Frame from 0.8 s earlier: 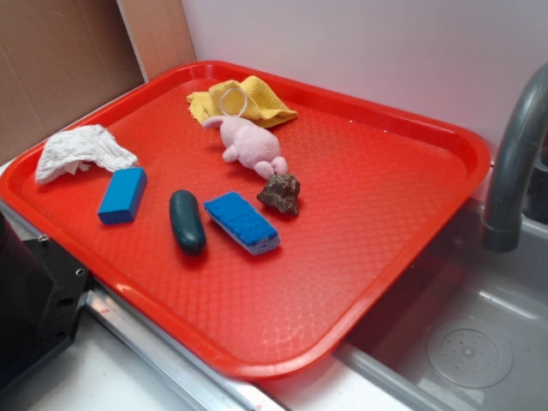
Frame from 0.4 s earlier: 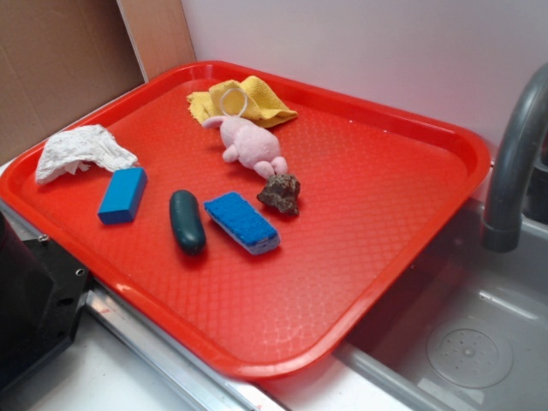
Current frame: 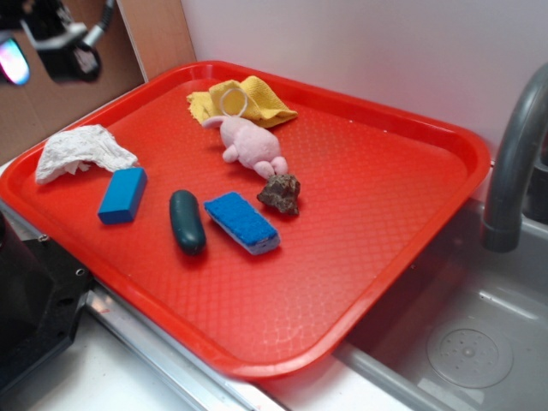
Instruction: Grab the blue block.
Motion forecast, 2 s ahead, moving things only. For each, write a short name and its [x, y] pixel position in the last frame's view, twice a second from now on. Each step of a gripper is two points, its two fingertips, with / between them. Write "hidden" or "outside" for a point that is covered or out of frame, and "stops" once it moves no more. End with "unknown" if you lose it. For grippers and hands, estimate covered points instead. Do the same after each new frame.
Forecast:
blue block: [122, 195] [122, 194] [122, 193] [118, 184] [53, 78]
robot's right gripper: [30, 84]/[87, 85] [66, 178]/[128, 160] [117, 202]/[175, 197] [135, 204]/[179, 201] [80, 91]/[110, 92]

